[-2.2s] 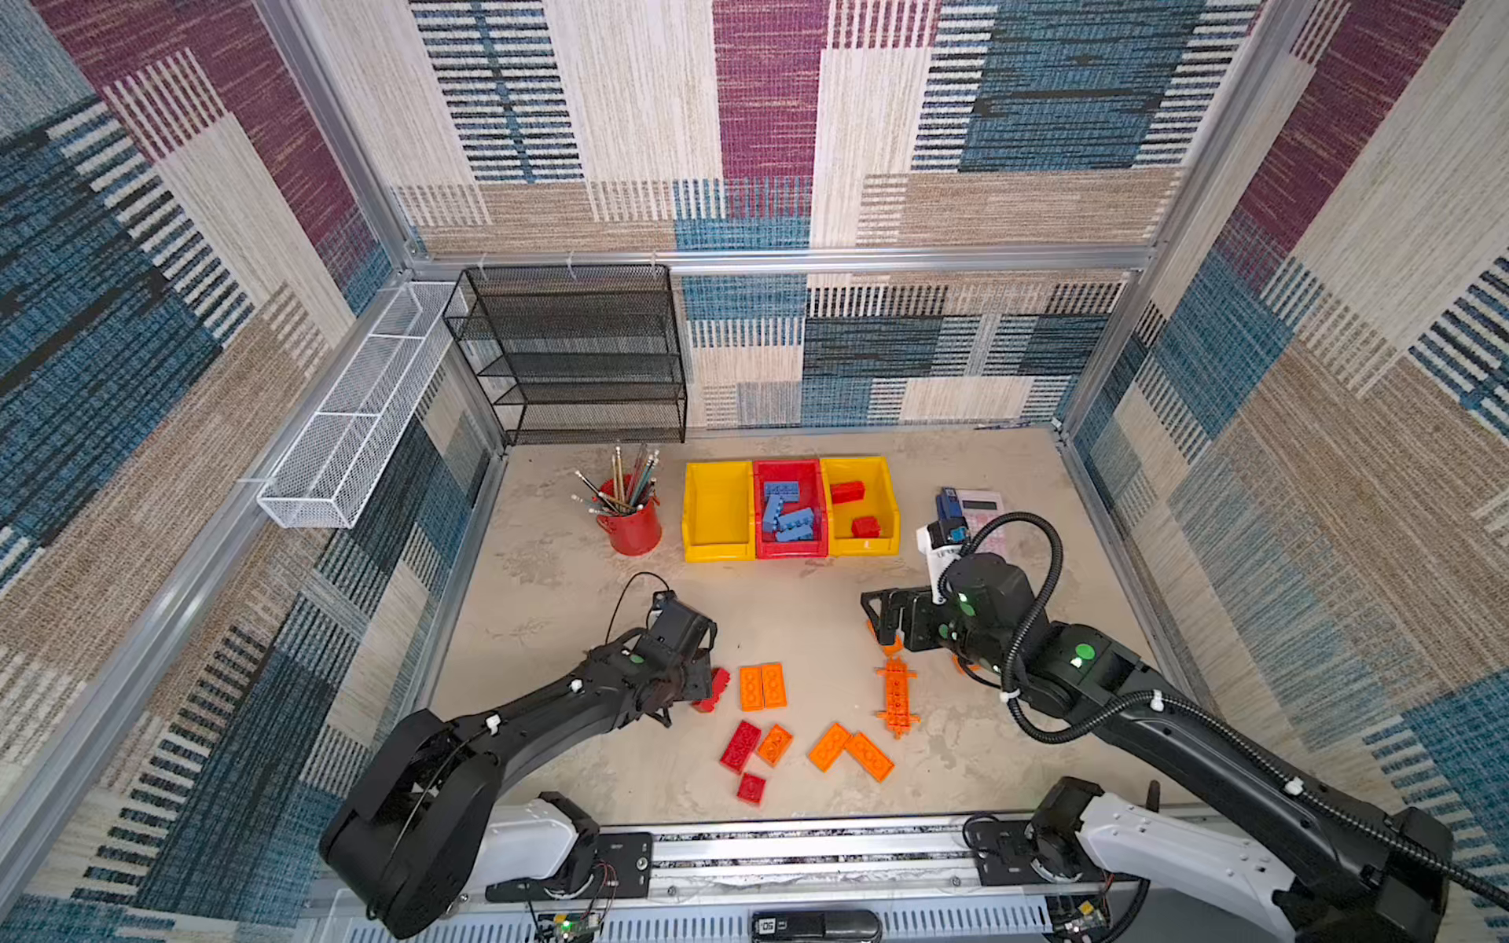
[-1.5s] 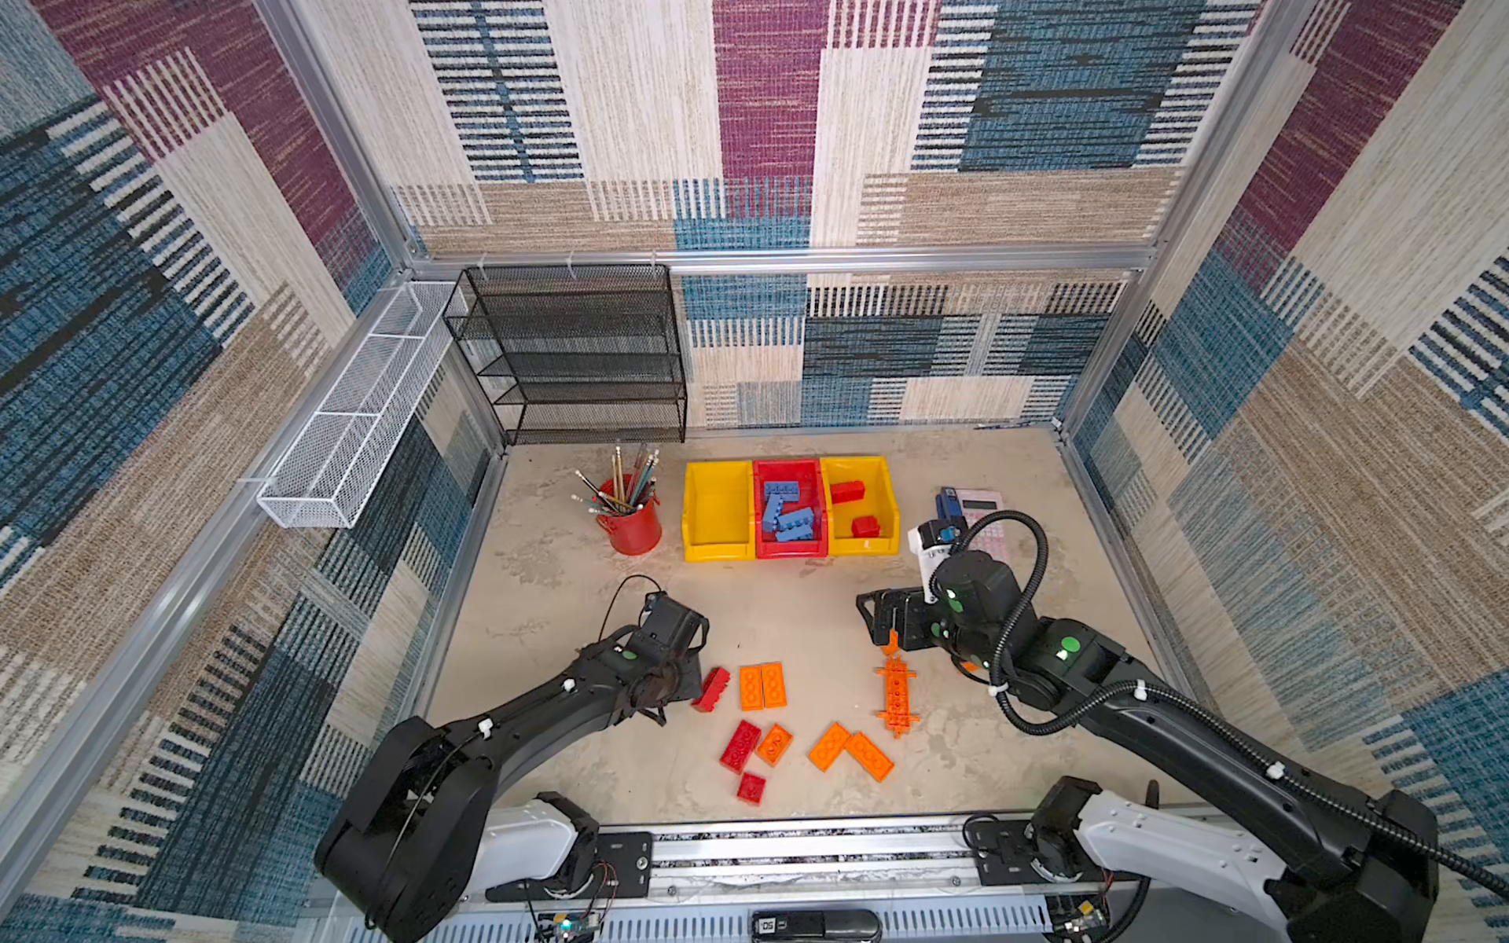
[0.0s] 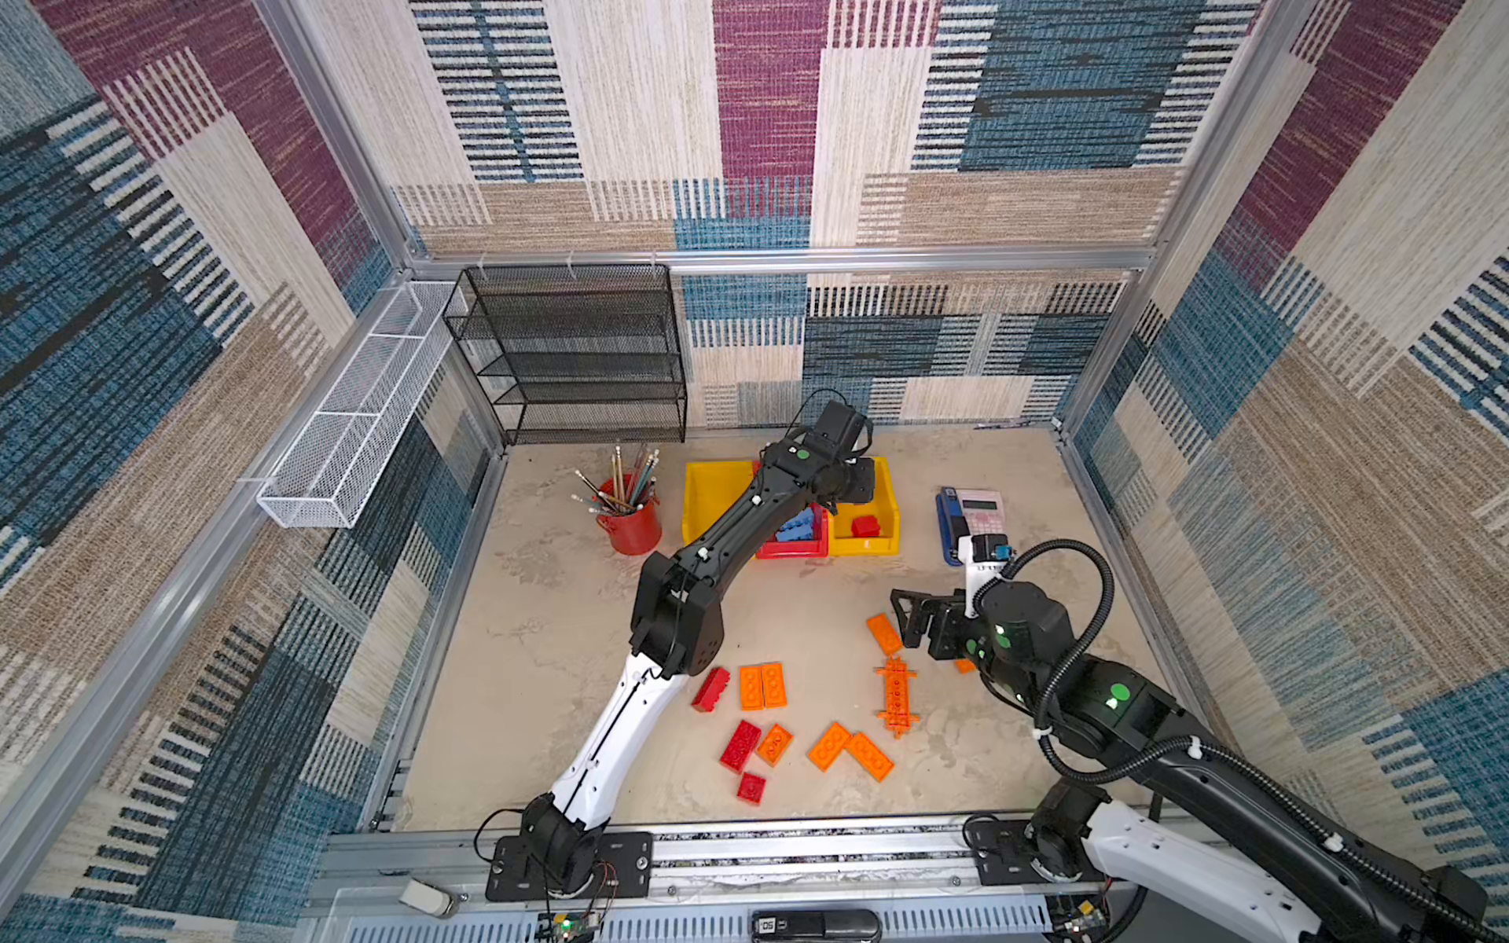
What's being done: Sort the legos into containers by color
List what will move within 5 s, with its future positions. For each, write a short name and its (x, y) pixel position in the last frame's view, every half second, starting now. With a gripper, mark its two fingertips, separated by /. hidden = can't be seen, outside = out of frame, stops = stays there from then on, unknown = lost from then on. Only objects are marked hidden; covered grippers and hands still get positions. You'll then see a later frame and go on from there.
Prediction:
narrow red brick: (712, 688) (712, 688) (712, 688) (712, 688) (712, 688) (712, 689) (710, 690) (755, 598) (830, 513) (845, 513) (844, 521)
left gripper: (844, 493)/(865, 497) (794, 541)/(804, 564) (743, 589)/(743, 630) (716, 639)/(714, 686) (701, 678)/(702, 727) (710, 674)/(718, 716) (700, 684)/(723, 699) (745, 597)/(769, 603) (823, 507)/(845, 512) (860, 473)/(870, 497) (822, 534)/(818, 572)
right gripper: (894, 594)/(910, 646) (865, 594)/(884, 642) (836, 594)/(859, 637) (825, 606)/(850, 648) (821, 618)/(847, 661) (825, 620)/(850, 663) (835, 620)/(859, 664) (854, 620)/(878, 670) (866, 612)/(888, 664) (868, 601)/(887, 651) (858, 601)/(878, 649)

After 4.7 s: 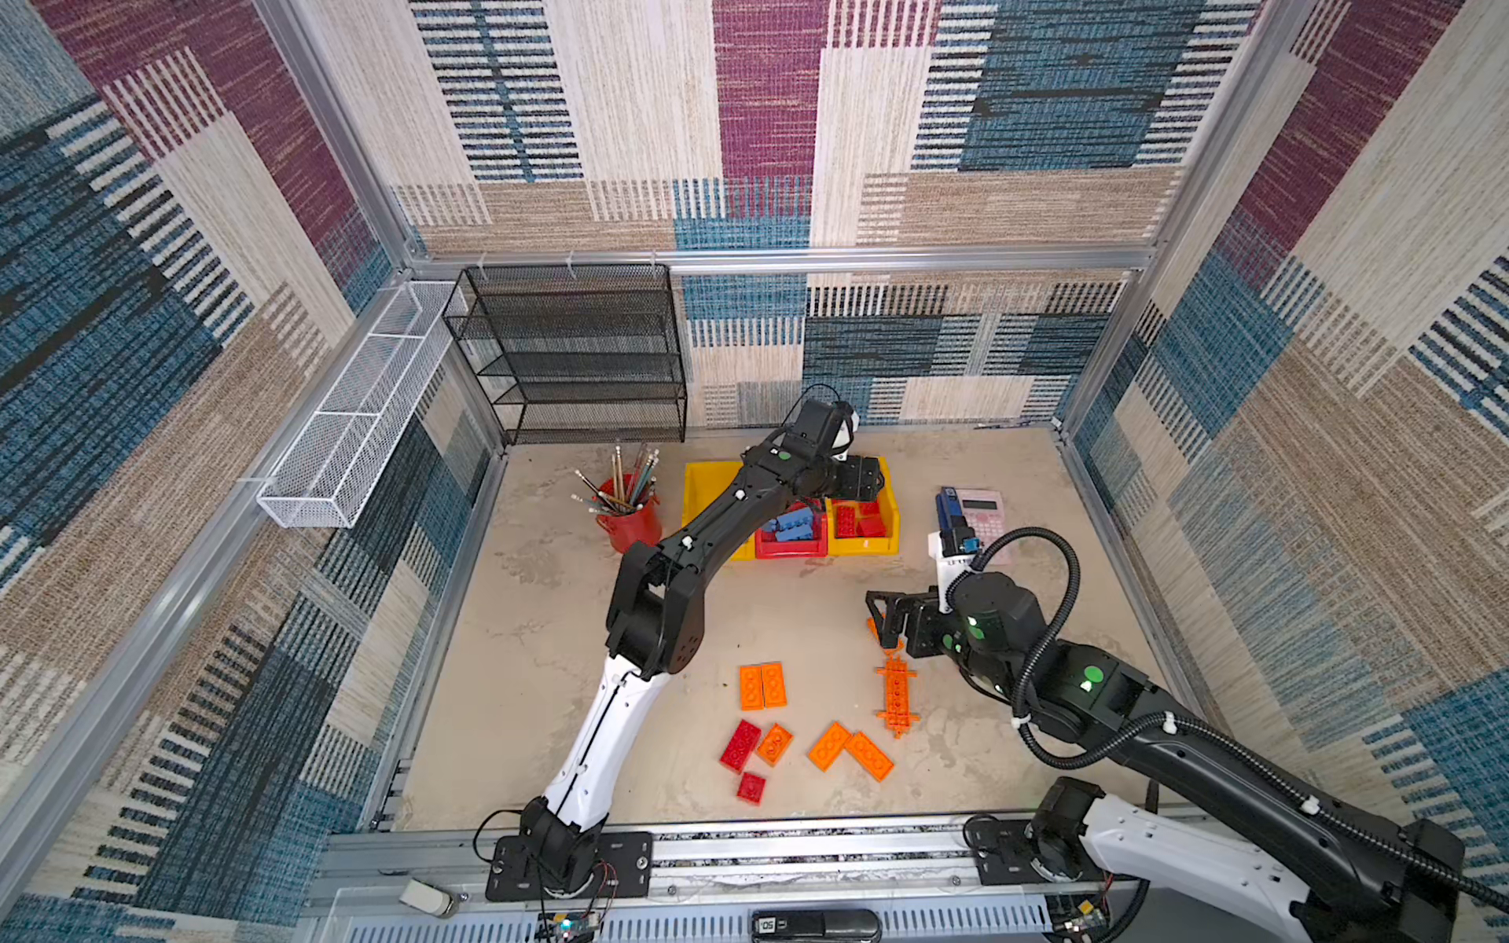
wide red brick: (740, 745) (740, 745) hidden hidden hidden hidden hidden hidden hidden (863, 505) (861, 507)
left gripper: (870, 464)/(875, 497) (789, 580)/(780, 621) (758, 648)/(757, 687) (740, 703)/(751, 738) (728, 736)/(748, 765) (727, 732)/(751, 751) (752, 664)/(775, 677) (802, 548)/(824, 556) (839, 486)/(856, 498) (856, 471)/(855, 508) (808, 565)/(799, 609)

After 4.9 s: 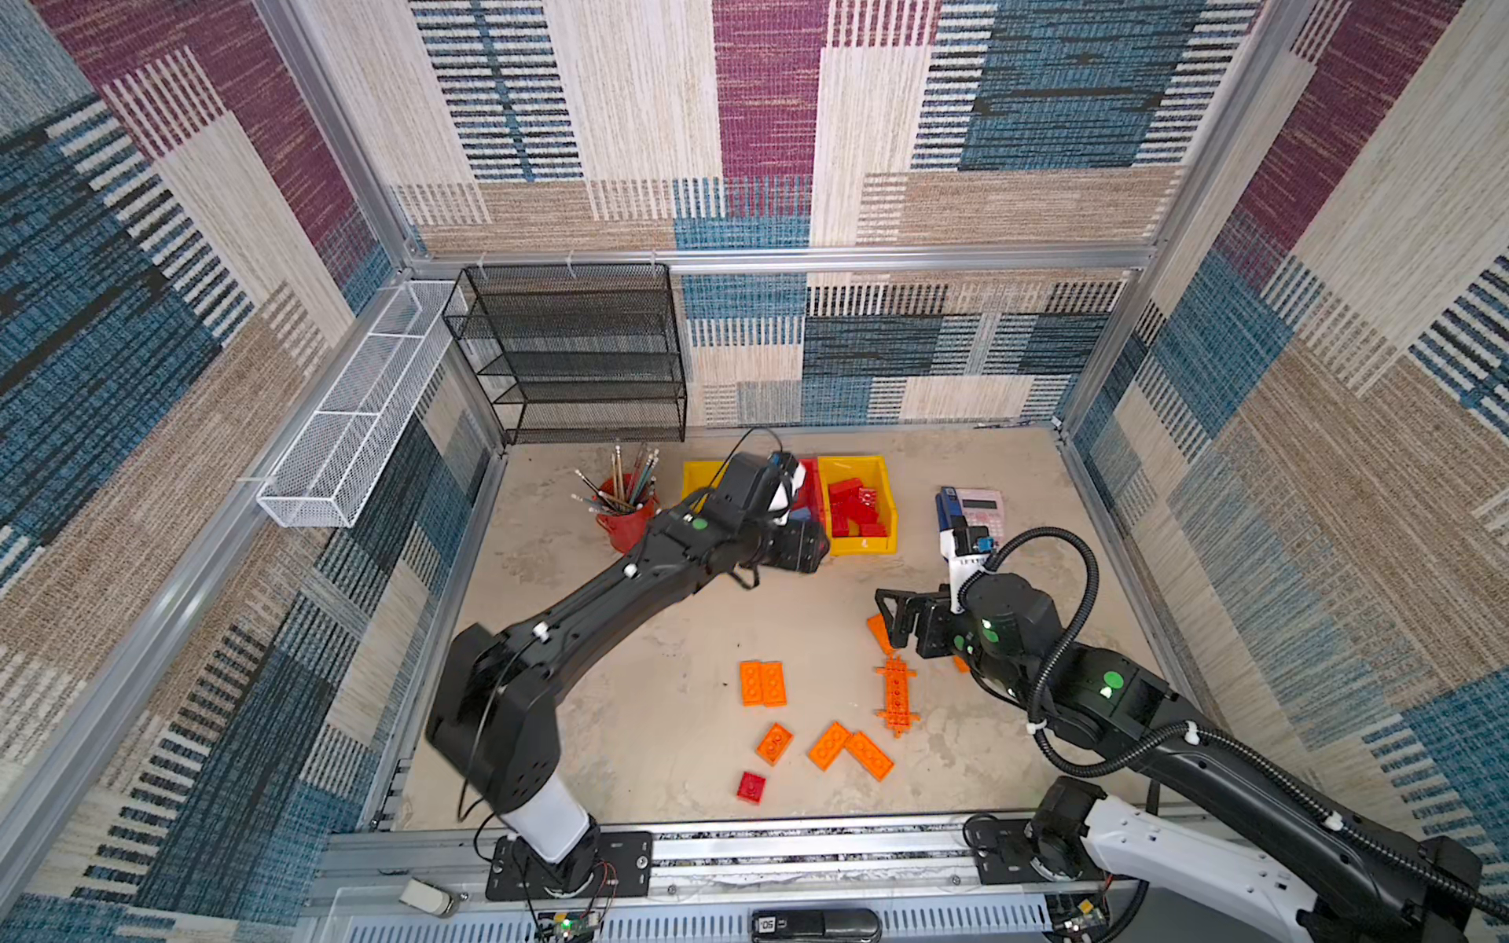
square red brick: (752, 787) (752, 787) hidden hidden hidden hidden hidden hidden hidden (842, 495) (842, 495)
left gripper: (820, 528)/(814, 571) (757, 717)/(740, 764) (752, 747)/(751, 784) (746, 777)/(762, 801) (769, 717)/(788, 734) (798, 636)/(819, 647) (825, 555)/(846, 562) (849, 494)/(863, 509) (872, 462)/(870, 497) (804, 542)/(795, 582) (747, 660)/(740, 707)
right gripper: (877, 592)/(896, 646) (861, 599)/(884, 653) (868, 604)/(894, 658) (876, 609)/(901, 664) (886, 611)/(909, 666) (897, 612)/(917, 668) (900, 606)/(918, 663) (895, 592)/(911, 649) (894, 582)/(908, 639) (853, 608)/(875, 655) (823, 622)/(849, 665)

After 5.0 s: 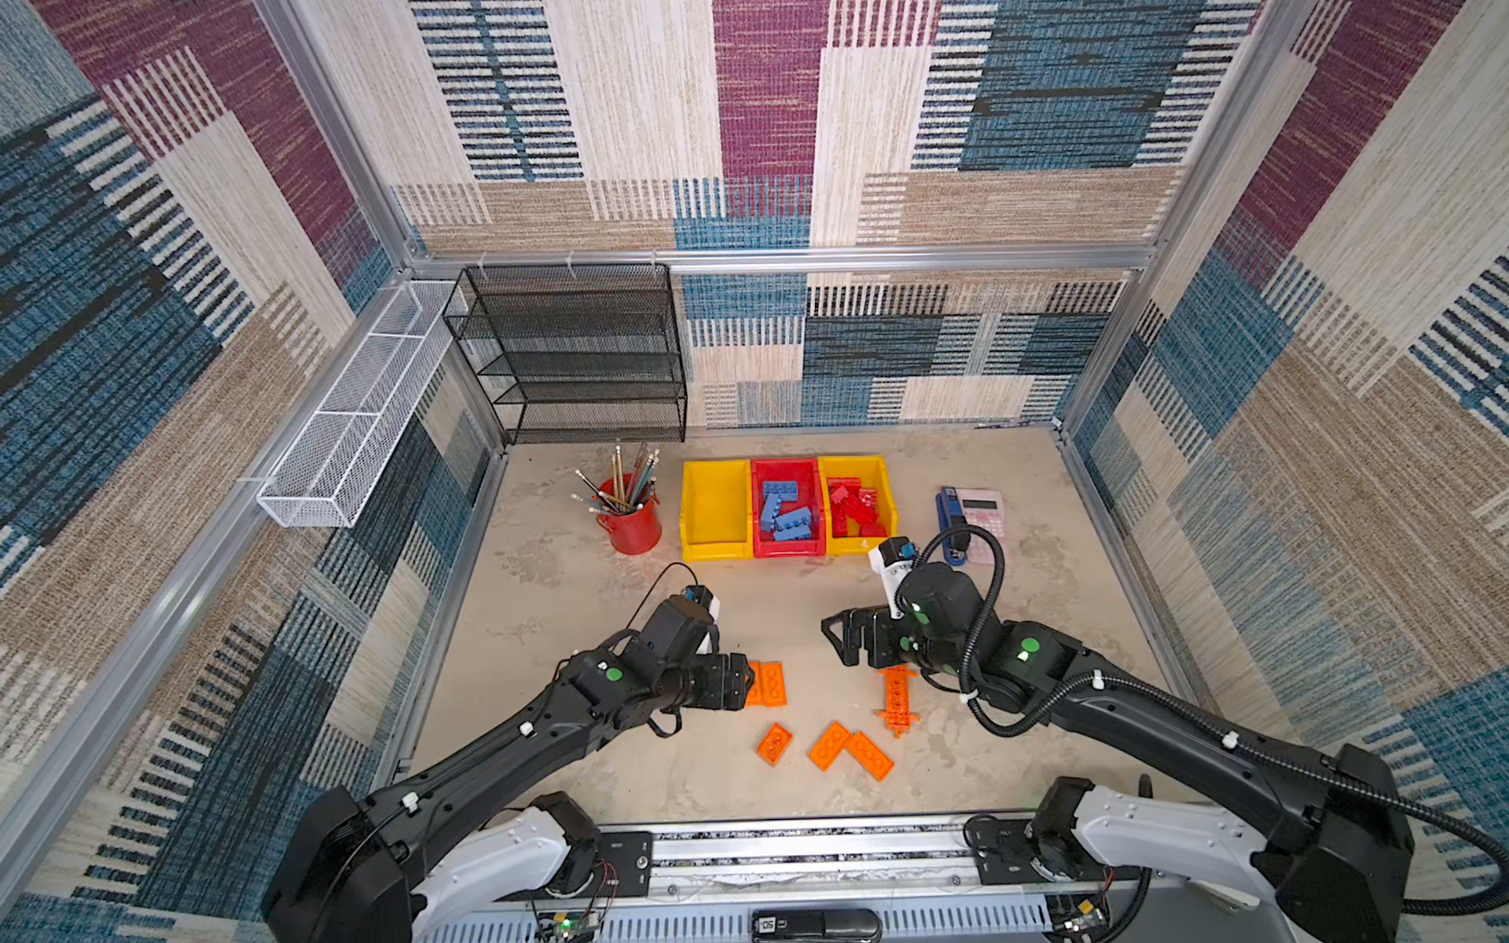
flat orange brick: (750, 684) (750, 684) (750, 684) hidden (738, 655) hidden hidden hidden hidden hidden hidden
left gripper: (747, 660)/(740, 707) (746, 684)/(754, 722) (742, 693)/(760, 718) (731, 687)/(754, 695) (722, 671)/(745, 678) (728, 658)/(752, 664) (729, 641)/(752, 645) (727, 582)/(751, 584) (723, 514)/(749, 517) (730, 562)/(757, 566) (736, 610)/(764, 616)
right gripper: (823, 622)/(849, 665) (841, 624)/(866, 672) (852, 624)/(875, 673) (853, 622)/(874, 671) (855, 623)/(877, 672) (866, 626)/(889, 677) (871, 625)/(892, 677) (863, 612)/(884, 663) (857, 596)/(876, 646) stops

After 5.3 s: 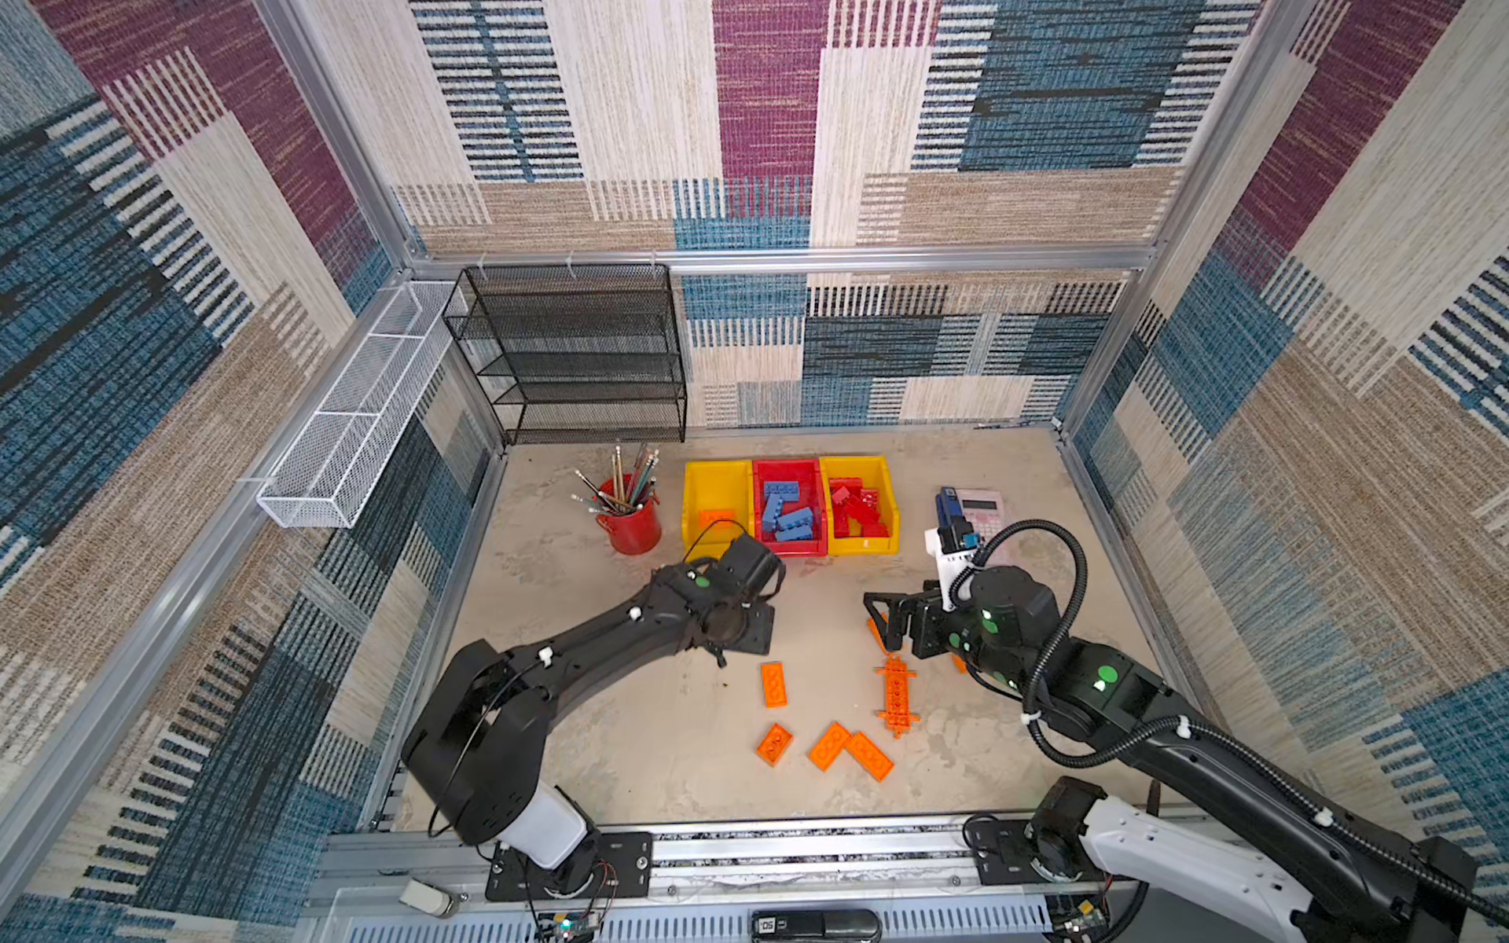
flat orange brick: (773, 684) (773, 684) (773, 684) hidden hidden hidden (736, 526) stops
left gripper: (740, 639)/(769, 646) (751, 666)/(783, 672) (760, 688)/(794, 693) (763, 686)/(791, 690) (766, 661)/(792, 666) (751, 596)/(778, 600) (737, 531)/(765, 533) (726, 579)/(750, 583) (748, 690)/(740, 731) (762, 738)/(778, 769) (762, 745)/(785, 764)

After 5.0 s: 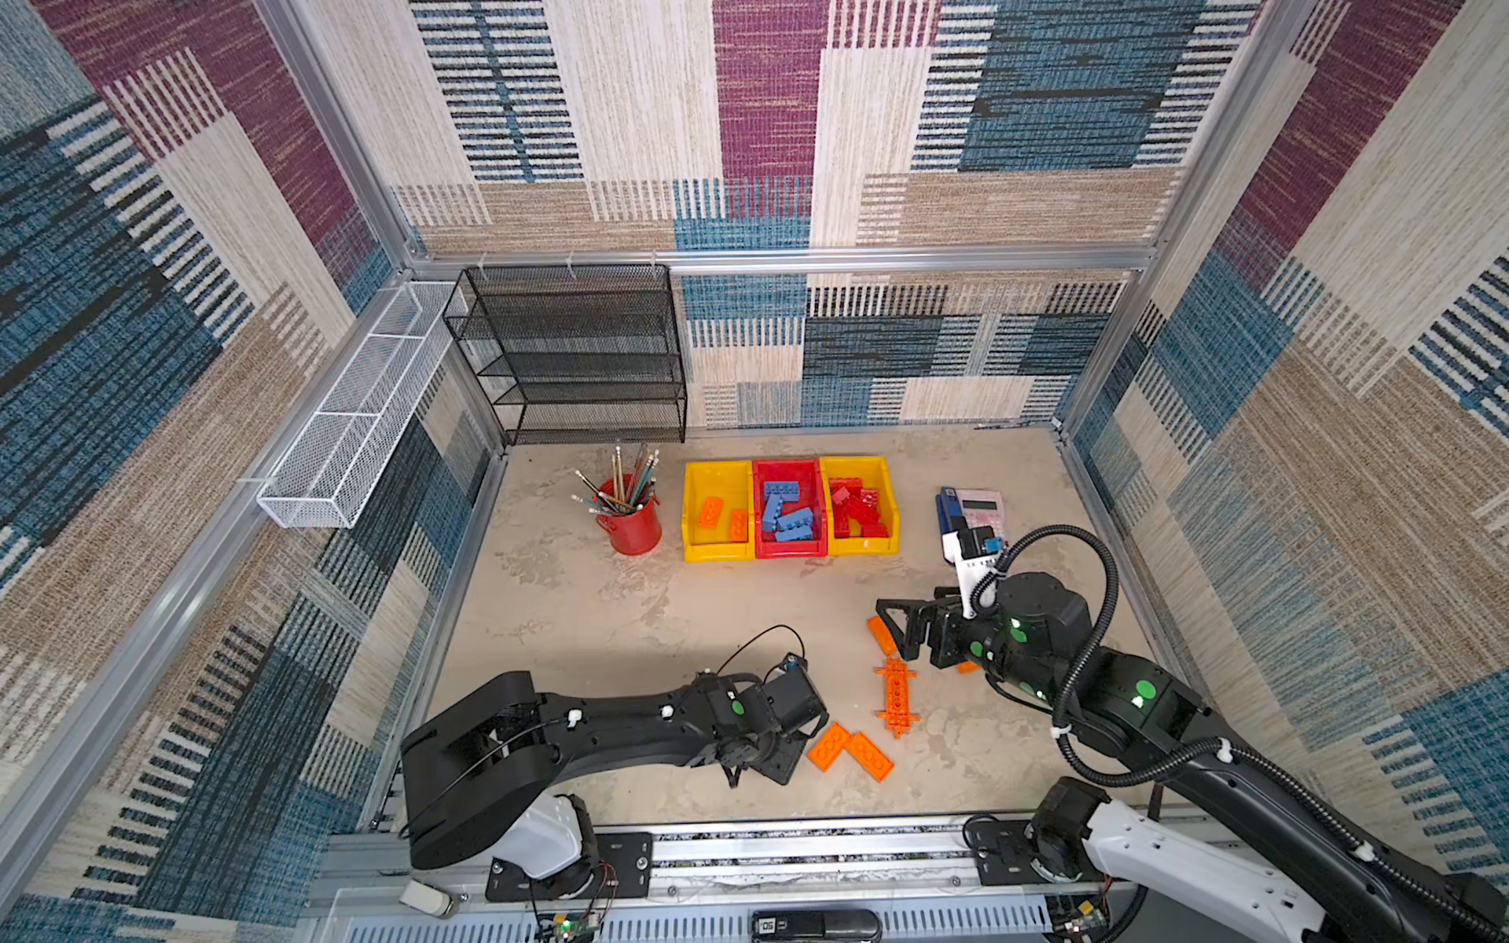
flat orange brick: (828, 745) (828, 745) (828, 745) (828, 745) (828, 745) (828, 745) hidden hidden hidden hidden (719, 516)
left gripper: (762, 745)/(785, 764) (745, 693)/(769, 705) (717, 535)/(740, 540) (718, 517)/(746, 521) (733, 565)/(761, 572) (766, 684)/(789, 702) (814, 752)/(835, 780) (818, 761)/(839, 783) (800, 735)/(821, 751) (758, 632)/(781, 642) (723, 531)/(749, 537)
right gripper: (877, 601)/(908, 658) (882, 604)/(910, 660) (863, 589)/(889, 641) (860, 576)/(885, 628) (865, 571)/(888, 625) (876, 586)/(901, 641) (884, 594)/(912, 651) (891, 599)/(917, 655) (893, 595)/(917, 652) (878, 581)/(902, 635) (851, 559)/(873, 606)

